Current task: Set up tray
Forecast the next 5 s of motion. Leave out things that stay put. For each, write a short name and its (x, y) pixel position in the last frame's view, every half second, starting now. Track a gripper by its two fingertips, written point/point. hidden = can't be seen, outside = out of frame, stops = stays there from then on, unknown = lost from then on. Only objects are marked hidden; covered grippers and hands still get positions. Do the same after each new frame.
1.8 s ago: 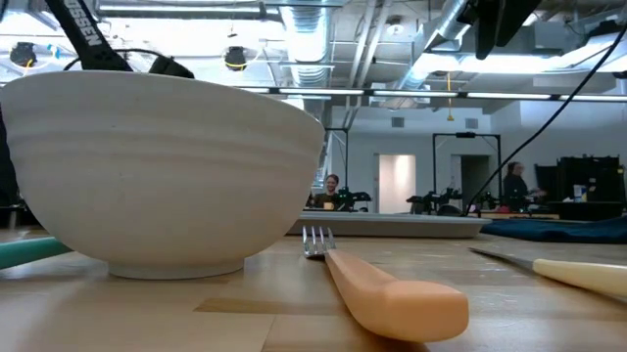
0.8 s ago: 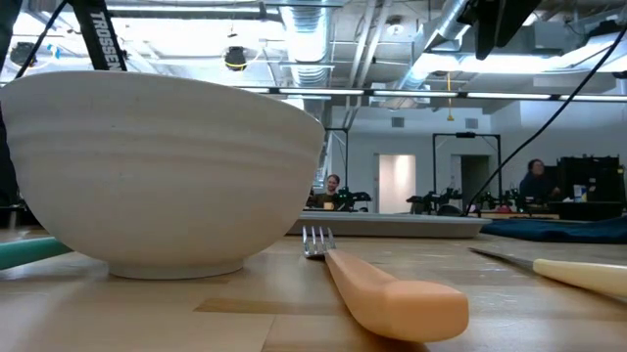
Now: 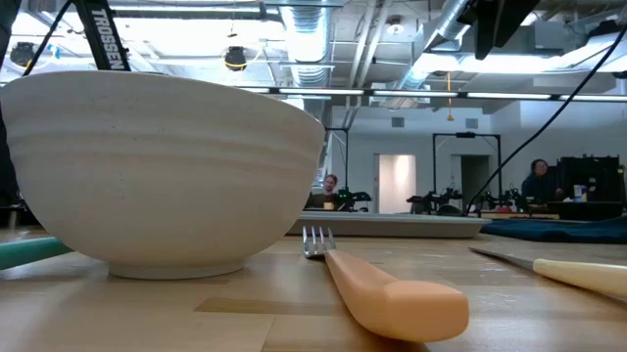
robot's right gripper: (496, 48)/(480, 59) (459, 45)/(449, 59) (467, 93)/(460, 101) (467, 132)/(461, 135) (481, 173)/(474, 173) stops

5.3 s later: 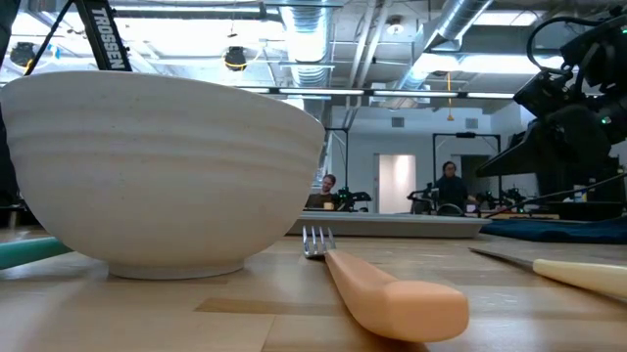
robot's left gripper: (241, 192)/(254, 193) (241, 193)/(254, 193) (238, 194)/(252, 194) (235, 198)/(249, 199) (227, 190)/(240, 193) (202, 191)/(216, 192) (174, 174)/(182, 150) (201, 151)/(215, 126) (207, 141)/(220, 95) (144, 168)/(166, 128) (113, 167)/(120, 116)

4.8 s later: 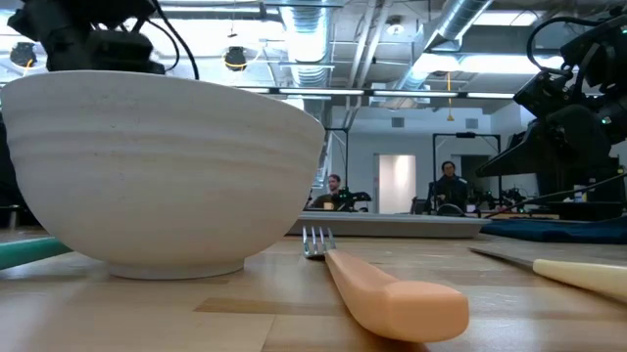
robot's left gripper: (130, 172)/(147, 132) (95, 172)/(99, 122) (63, 173)/(74, 130) (109, 134)/(117, 112) (108, 173)/(104, 181) (90, 201)/(64, 225) (77, 208)/(45, 239) (69, 210)/(43, 236) (55, 209)/(39, 224) (47, 204)/(42, 210) (40, 202)/(39, 202)

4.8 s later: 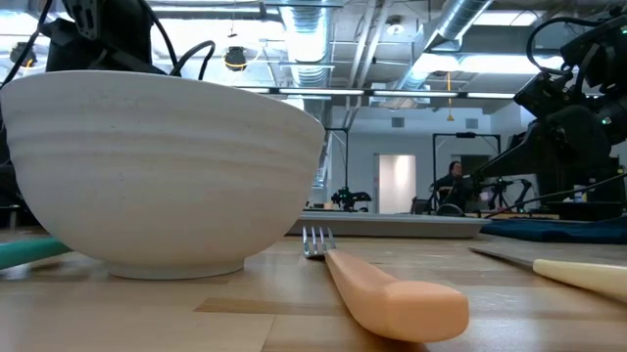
robot's left gripper: (47, 207)/(44, 209) (30, 197)/(29, 197) (90, 181)/(90, 181) (184, 148)/(184, 148) (209, 183)/(209, 183) (209, 184)/(209, 184) (214, 182)/(214, 182) (214, 183)/(213, 183) (216, 182)/(211, 184) (195, 177)/(190, 179) (213, 141)/(209, 137)

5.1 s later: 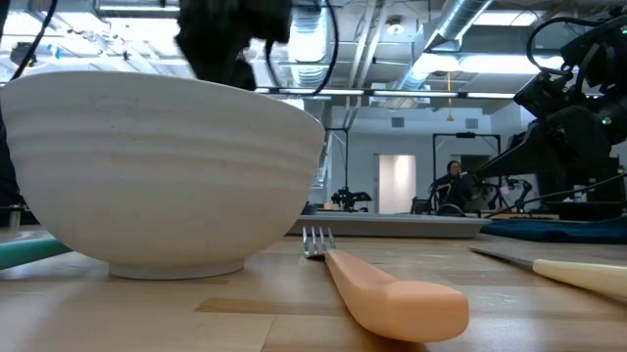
white bowl: (163, 170) (163, 170) (163, 170) (163, 170) (163, 170) (163, 170) (160, 170) (154, 166) (184, 138) (252, 103) (275, 117)
robot's left gripper: (233, 122)/(229, 116) (243, 107)/(237, 97) (240, 132)/(231, 120) (230, 162)/(216, 152) (224, 178)/(210, 170) (226, 185)/(211, 177) (221, 183)/(214, 179) (218, 181)/(218, 181) (238, 149)/(238, 148) (264, 109)/(264, 109) (258, 113)/(258, 113)

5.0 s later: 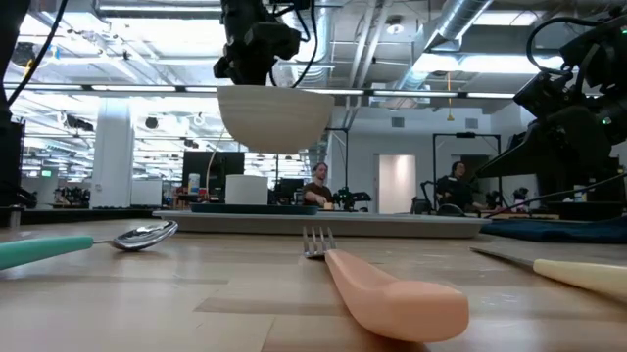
white bowl: (275, 117) (267, 145) (263, 149) (258, 154) (255, 159) (254, 167) (249, 179) (250, 181) (253, 182) (254, 185) (257, 188)
robot's left gripper: (258, 113)/(258, 113) (248, 136)/(248, 136) (239, 132)/(239, 132) (237, 148)/(237, 148) (226, 156)/(226, 156) (229, 164)/(229, 164) (226, 168)/(226, 168) (227, 171)/(227, 171) (229, 171)/(229, 171) (230, 170)/(230, 170) (231, 181)/(231, 181)
robot's right gripper: (482, 177)/(477, 178) (482, 177)/(476, 177) (477, 166)/(471, 166) (468, 140)/(465, 150) (476, 98)/(465, 110) (470, 128)/(466, 135) (470, 129)/(467, 137) (472, 131)/(468, 139) (472, 131)/(468, 139) (473, 134)/(468, 142) (474, 137)/(469, 144)

